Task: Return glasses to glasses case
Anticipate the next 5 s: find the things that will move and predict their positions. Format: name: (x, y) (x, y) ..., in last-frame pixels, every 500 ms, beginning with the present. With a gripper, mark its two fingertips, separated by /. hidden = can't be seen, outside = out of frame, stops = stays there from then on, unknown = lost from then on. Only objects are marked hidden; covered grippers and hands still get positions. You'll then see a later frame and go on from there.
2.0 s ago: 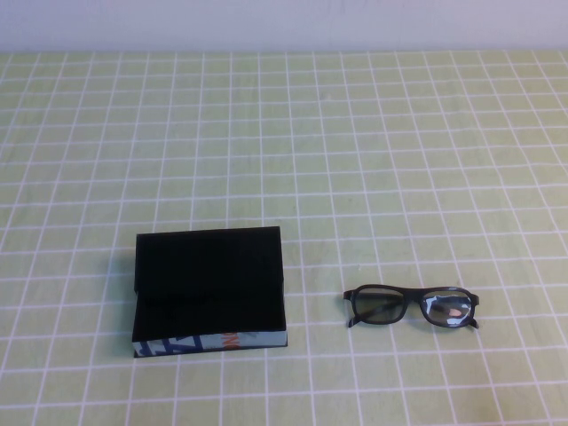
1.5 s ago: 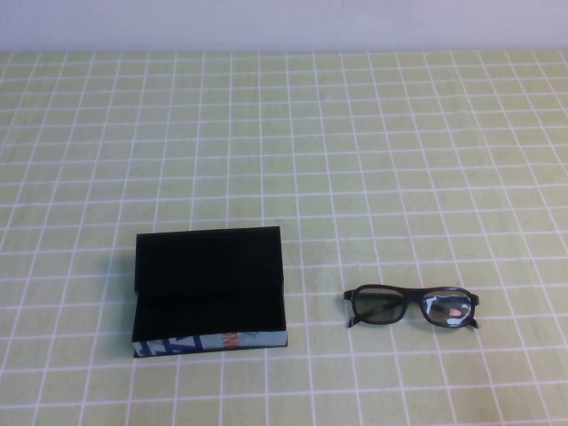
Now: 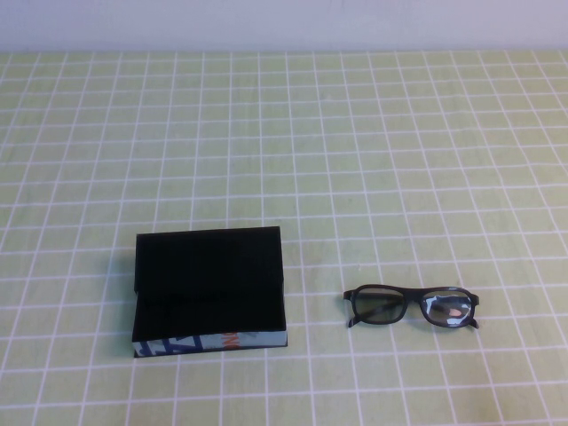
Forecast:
robot's right gripper: outside outside outside outside (531, 299)/(531, 299) (427, 306)/(428, 305) (420, 325)/(419, 294) (423, 321)/(419, 289) (419, 325)/(415, 294) (413, 319)/(410, 288) (415, 306)/(411, 266)

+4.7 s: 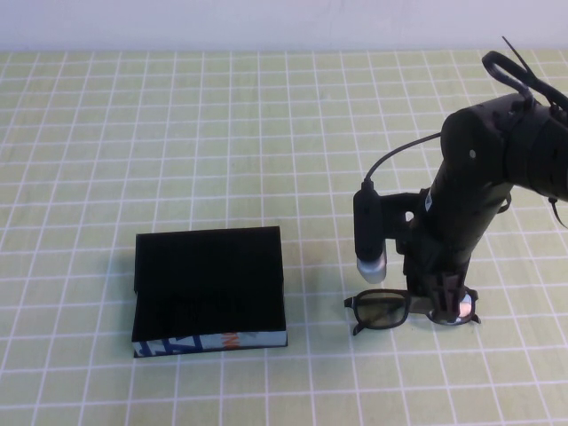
black-framed glasses: (413, 309) (413, 309) (413, 309) (412, 306) (411, 303) (412, 306) (413, 311) (357, 297) (269, 291) (209, 295) (211, 312)
robot's right gripper: (415, 308)/(411, 277) (414, 307)/(409, 266) (416, 317)/(410, 277) (414, 314)/(409, 280) (415, 312)/(411, 287) (414, 312)/(411, 296) (417, 313)/(416, 307) (363, 301)/(363, 295) (228, 302)/(227, 295) (206, 303)/(205, 296) (212, 318)/(212, 312)

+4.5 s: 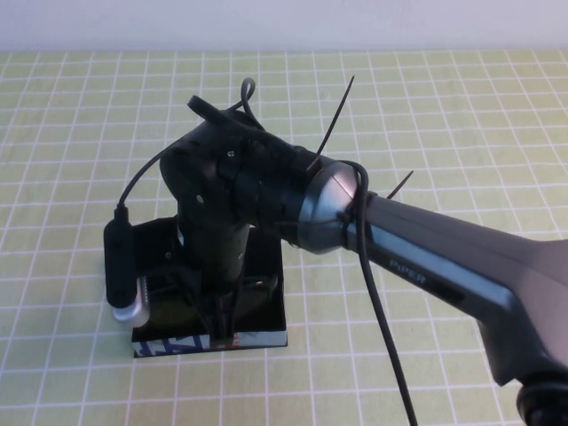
black-framed glasses: (209, 295) (211, 312) stops
robot's left gripper: outside outside outside outside outside outside outside outside (60, 386)/(60, 386) (177, 386)/(177, 386) (183, 364)/(183, 364)
robot's right gripper: (206, 303)/(205, 296) (212, 318)/(212, 312) (212, 318)/(211, 311) (216, 305)/(215, 286) (234, 236)/(234, 233) (291, 152)/(291, 152) (351, 204)/(351, 204) (347, 198)/(347, 198) (340, 195)/(341, 195) (335, 211)/(335, 211) (311, 195)/(312, 195)

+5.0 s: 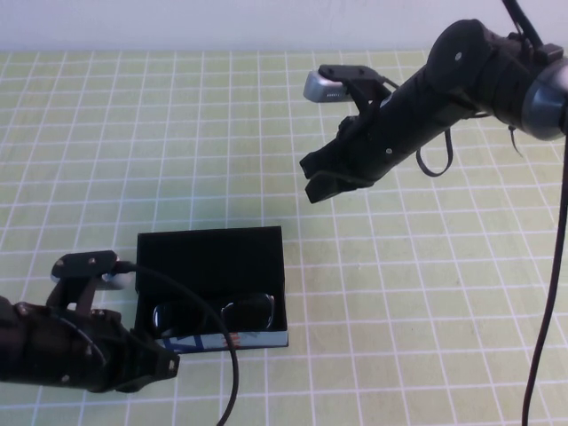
black glasses case: (210, 291) (210, 291) (211, 293) (211, 295) (210, 304) (208, 318) (208, 323) stops
robot's left gripper: (183, 364)/(183, 364) (195, 364)/(195, 364) (192, 361)/(192, 361) (192, 361)/(192, 361) (193, 361)/(193, 361) (195, 368)/(195, 368) (152, 324)/(152, 324) outside outside (24, 375)/(24, 375) (27, 377)/(27, 377)
robot's right gripper: (311, 195)/(312, 195) (298, 220)/(298, 220) (287, 237)/(287, 237) (272, 257)/(272, 257) (269, 249)/(269, 249) (248, 322)/(248, 322) (257, 326)/(258, 326) (307, 242)/(307, 242) (528, 326)/(529, 326) outside outside

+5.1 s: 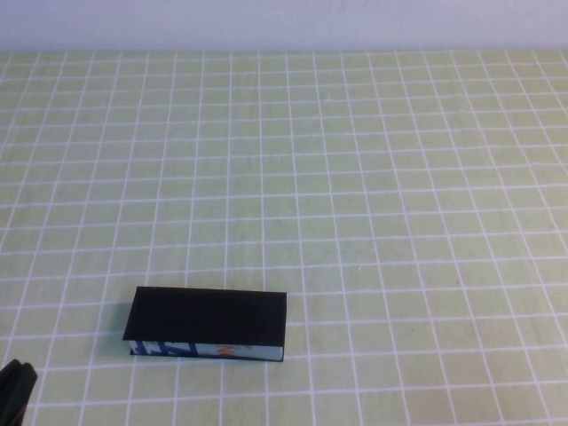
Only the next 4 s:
robot's left gripper: (27, 377)/(27, 377) (27, 377)/(27, 377) (27, 377)/(27, 377) (27, 377)/(27, 377) (27, 377)/(27, 377) outside (9, 405)/(9, 405) stops

